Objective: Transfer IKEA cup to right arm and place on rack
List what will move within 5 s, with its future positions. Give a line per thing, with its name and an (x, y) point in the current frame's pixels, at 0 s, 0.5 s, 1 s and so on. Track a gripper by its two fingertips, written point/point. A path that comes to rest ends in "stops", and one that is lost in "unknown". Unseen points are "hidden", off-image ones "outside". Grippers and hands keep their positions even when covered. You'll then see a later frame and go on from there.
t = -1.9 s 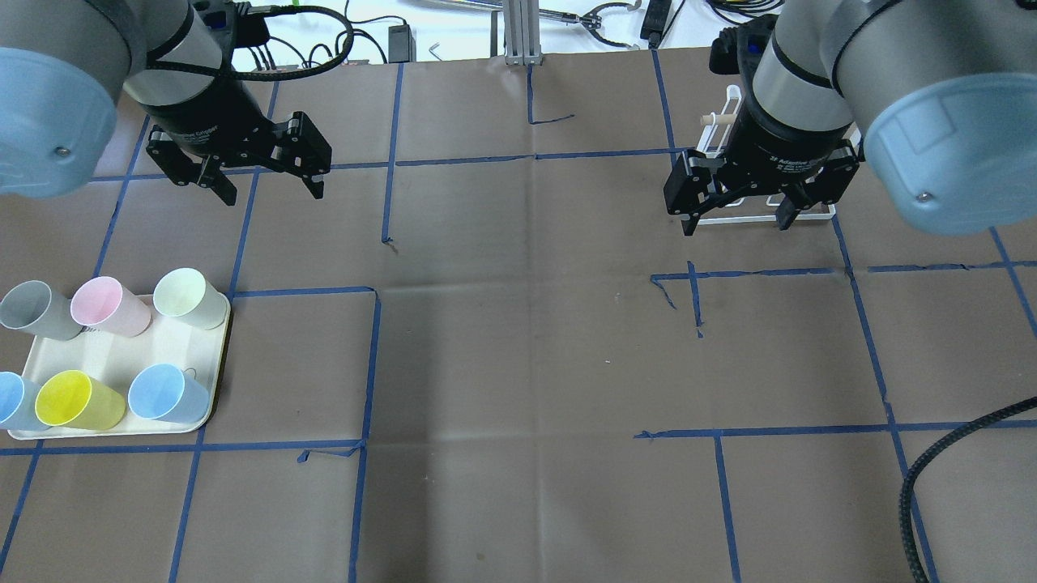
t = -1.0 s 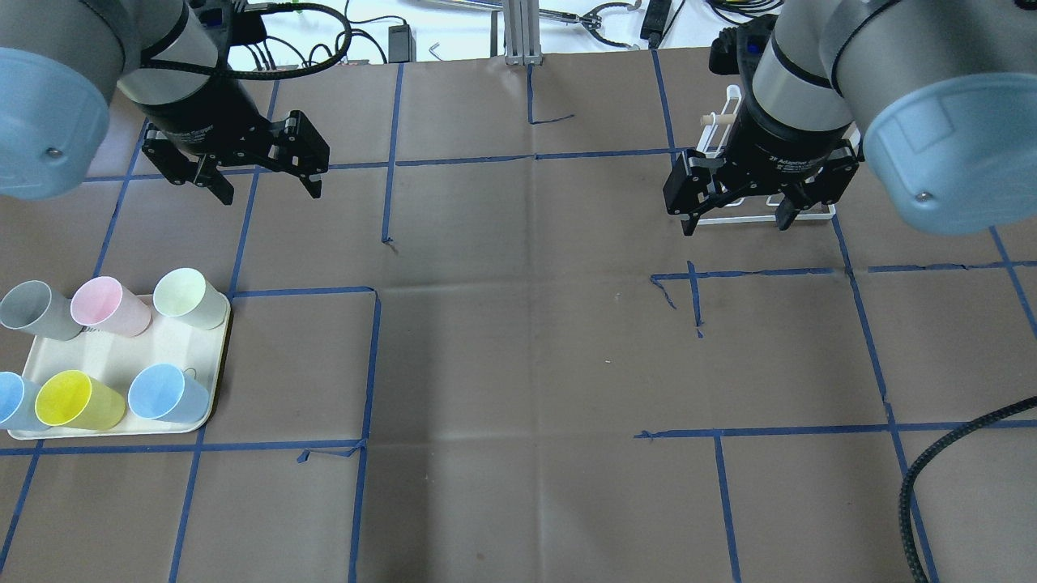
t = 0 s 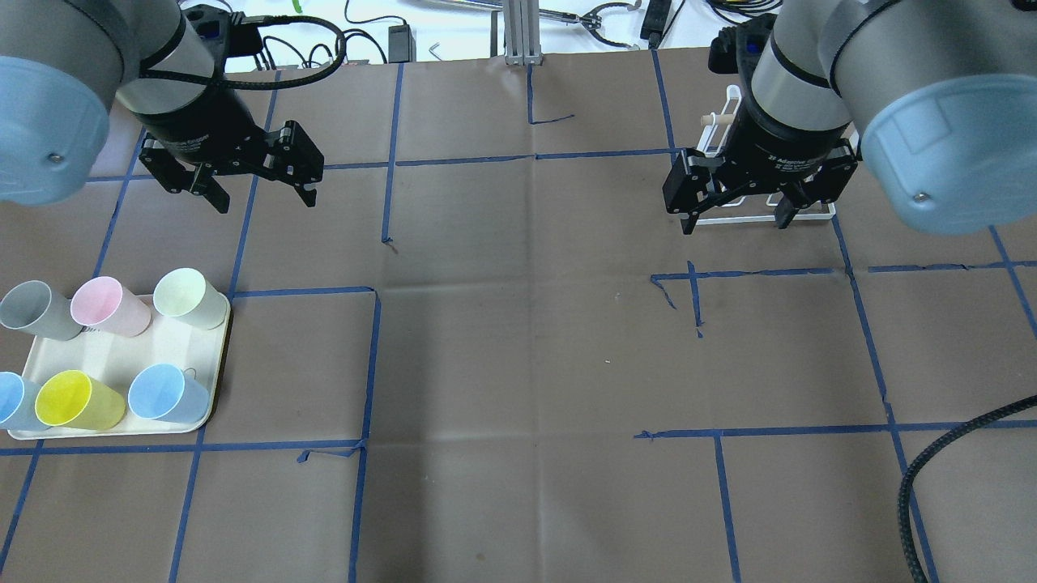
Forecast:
pale white cup: (190, 300) (190, 300) (190, 300) (190, 300) (190, 300) (190, 301) (190, 302) (188, 302) (176, 294) (134, 241) (192, 176)
robot's left gripper: (230, 207)/(309, 200) (171, 223)/(247, 218) (102, 238)/(173, 236) (132, 262)/(195, 261) (173, 288)/(231, 288) (185, 295)/(241, 294) (180, 291)/(234, 291) (201, 295)/(218, 295) (196, 285)/(198, 285) (147, 233)/(149, 233) (201, 164)/(203, 164)
robot's right gripper: (688, 228)/(773, 224) (687, 229)/(772, 225) (687, 229)/(772, 225) (685, 225)/(769, 221) (678, 213)/(761, 210) (643, 156)/(719, 156) (599, 115)/(669, 121) (585, 114)/(648, 138) (576, 99)/(625, 148) (583, 108)/(622, 161) (592, 91)/(618, 154)

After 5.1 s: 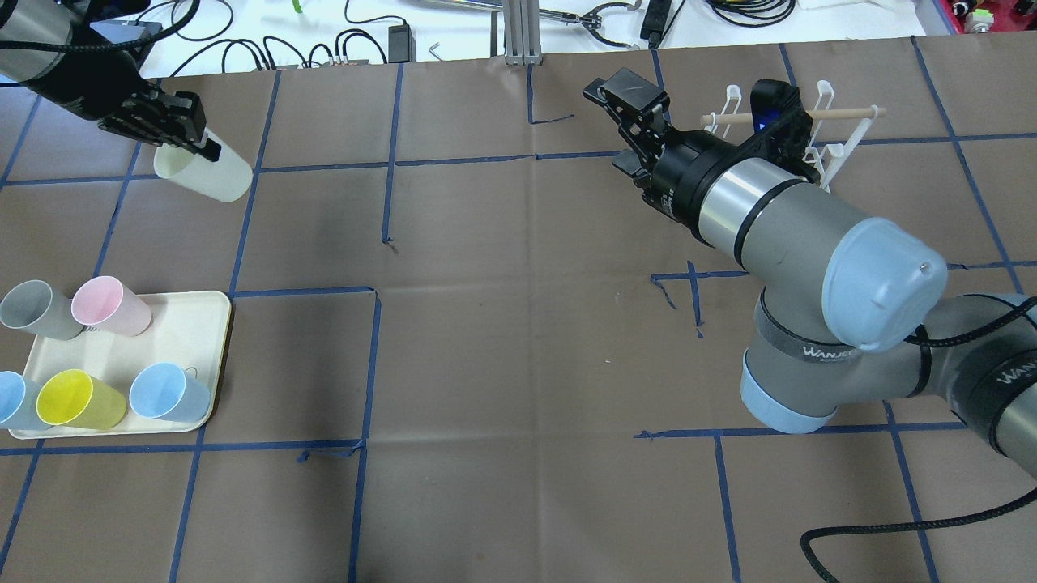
pale white cup: (204, 167) (306, 99) (380, 76) (432, 100) (476, 135) (494, 152) (506, 172) stops
robot's left gripper: (216, 154)/(217, 154) (310, 84)/(312, 84) (382, 73)/(383, 73) (434, 110)/(435, 110) (478, 149)/(479, 149) (501, 168)/(502, 169) (510, 189)/(511, 190) stops
robot's right gripper: (593, 89)/(617, 153) (599, 83)/(617, 152) (604, 91)/(617, 161) (609, 99)/(617, 171) (614, 102)/(604, 179) (596, 114)/(586, 191) (569, 142)/(564, 217) (559, 143)/(555, 219) (535, 138)/(535, 212) (528, 130)/(528, 205) (520, 135)/(522, 210)

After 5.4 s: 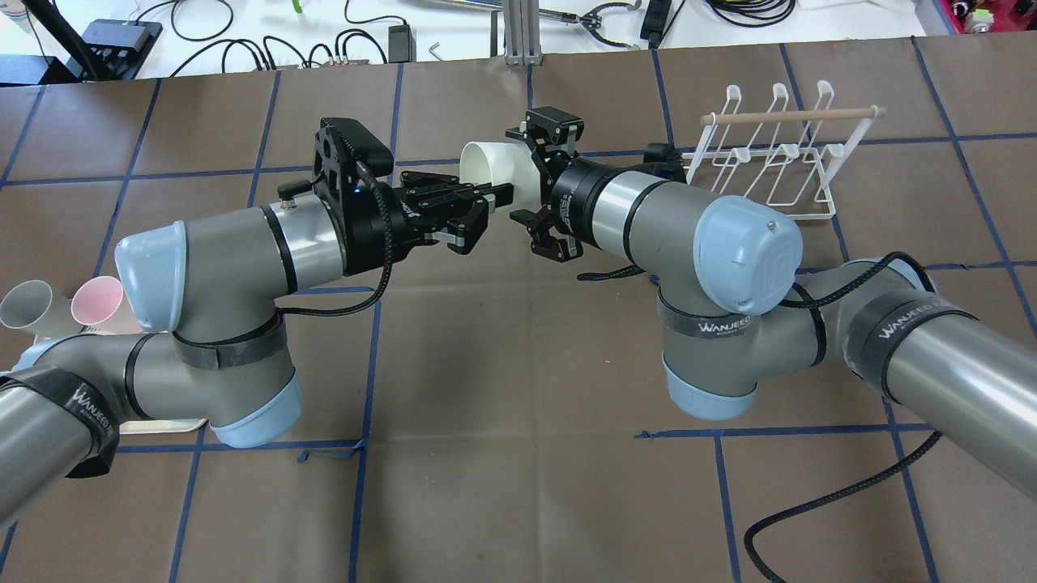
pale white cup: (507, 173) (507, 173) (506, 172) (506, 172) (512, 166) (542, 144) (613, 101) (664, 80) (715, 59) (735, 56) (738, 62)
robot's left gripper: (510, 190)/(512, 191) (511, 190)/(512, 191) (511, 190)/(513, 191) (508, 184)/(514, 188) (468, 168)/(512, 190) (390, 144)/(441, 155) (316, 129)/(375, 122) (276, 126)/(346, 114) (236, 193)/(316, 184) (215, 222)/(298, 215) (136, 270)/(215, 268)
robot's right gripper: (514, 135)/(516, 210) (511, 127)/(514, 202) (507, 136)/(510, 192) (507, 136)/(509, 189) (507, 136)/(510, 187) (544, 107)/(545, 159) (614, 49)/(625, 97) (671, 10)/(699, 44) (710, 20)/(751, 32) (724, 6)/(768, 7) (732, 17)/(774, 16)

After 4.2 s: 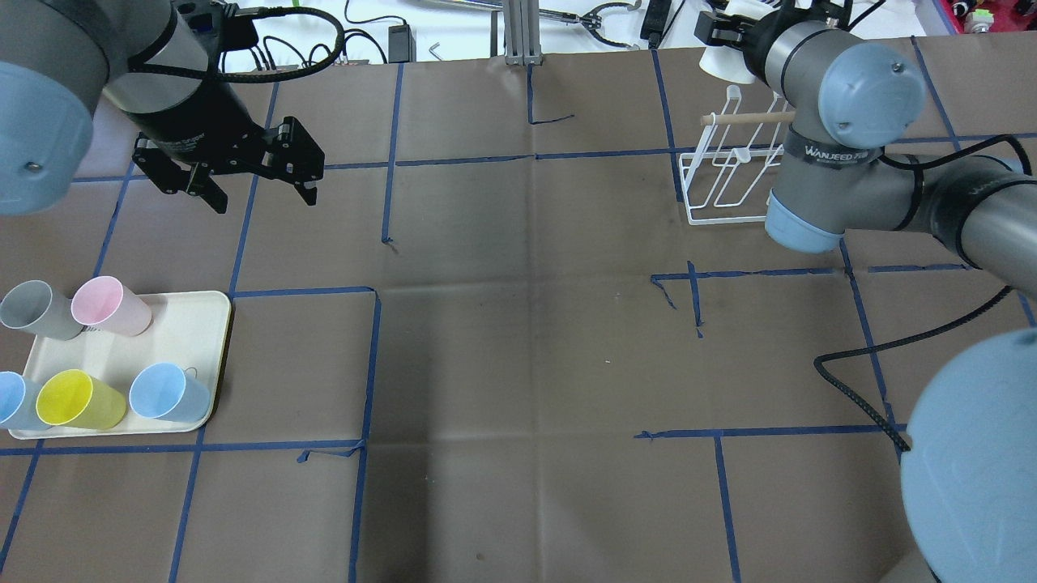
pale white cup: (732, 52) (736, 58) (739, 64) (737, 79) (729, 96) (725, 107) stops
light blue cup: (169, 394) (169, 394) (169, 394) (169, 394) (169, 394) (169, 394) (169, 394) (169, 394) (158, 389) (111, 343) (71, 240)
robot's left gripper: (229, 207)/(310, 199) (198, 233)/(280, 228) (101, 297)/(178, 297) (73, 347)/(146, 346) (124, 377)/(191, 377) (147, 392)/(210, 393) (153, 395)/(213, 395) (156, 391)/(209, 392) (176, 388)/(183, 388) (137, 345)/(139, 345) (84, 243)/(85, 243)
robot's right gripper: (715, 18)/(757, 24) (731, 5)/(774, 5) (730, 25)/(771, 24) (723, 49)/(764, 48) (718, 58)/(761, 57) (710, 53)/(769, 53) (715, 23)/(777, 27) outside/(752, 8) (677, 0)/(729, 39) (654, 31)/(677, 98) (642, 51)/(646, 126)

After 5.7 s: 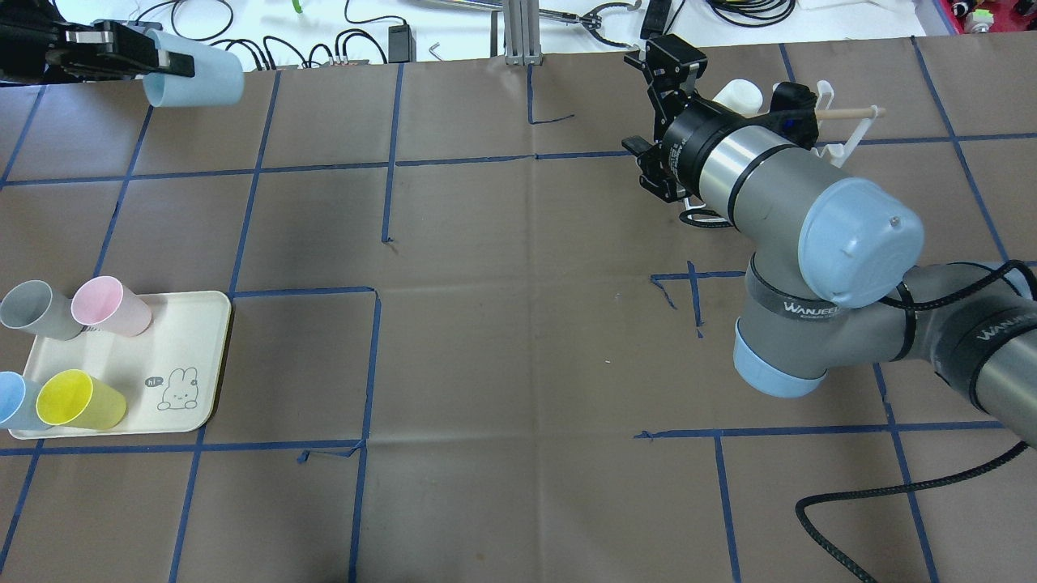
light blue cup: (193, 73) (303, 36) (367, 66) (430, 96) (474, 117) (487, 125) stops
robot's left gripper: (193, 68)/(194, 68) (314, 36)/(315, 36) (414, 98)/(415, 99) (461, 130)/(462, 131) (480, 135)/(482, 136) (491, 142)/(492, 143) stops
robot's right gripper: (632, 60)/(629, 137) (604, 93)/(605, 168) (594, 114)/(596, 186) (593, 111)/(595, 184) (569, 119)/(573, 193) (540, 116)/(547, 192) (522, 88)/(530, 165) (508, 73)/(516, 149) (497, 68)/(507, 143) (490, 74)/(500, 144) (486, 84)/(494, 135)

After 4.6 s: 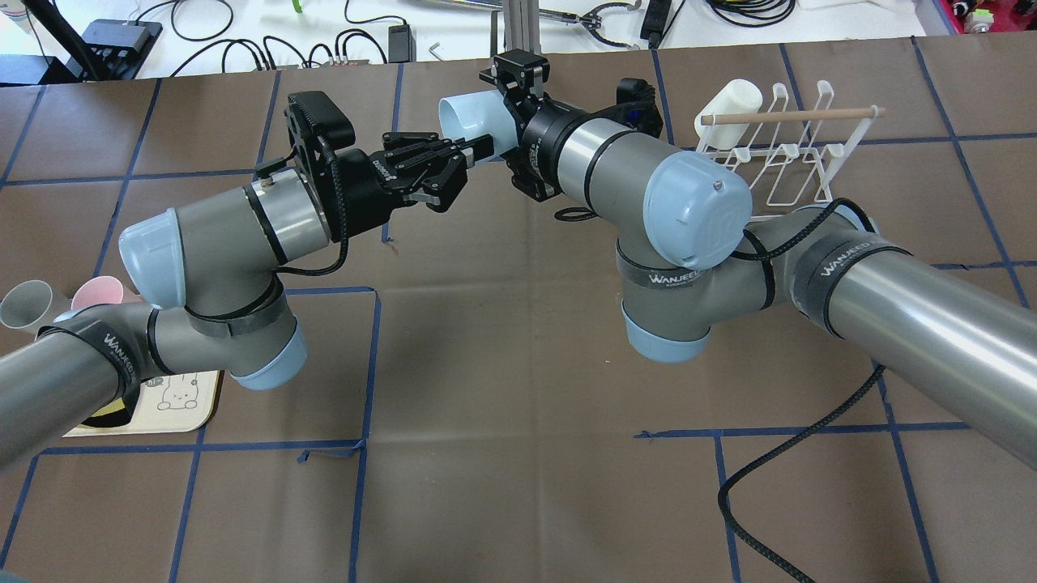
light blue cup: (486, 125) (485, 125) (484, 125) (491, 121) (563, 84) (650, 60) (741, 44) (806, 30) (821, 34) (828, 41) (830, 60)
robot's left gripper: (491, 141)/(492, 142) (490, 138)/(492, 139) (475, 126)/(497, 144) (382, 100)/(422, 122) (296, 77)/(340, 79) (260, 67)/(314, 48) (224, 115)/(296, 98) (217, 183)/(297, 173) (223, 196)/(303, 190) (227, 183)/(307, 176) (237, 184)/(317, 177)
robot's right gripper: (489, 78)/(497, 141) (486, 85)/(493, 136) (486, 85)/(493, 135) (494, 80)/(501, 129) (562, 46)/(567, 95) (647, 16)/(665, 57) outside/(768, 19) outside outside (809, 15)/(849, 12) (808, 37)/(846, 34)

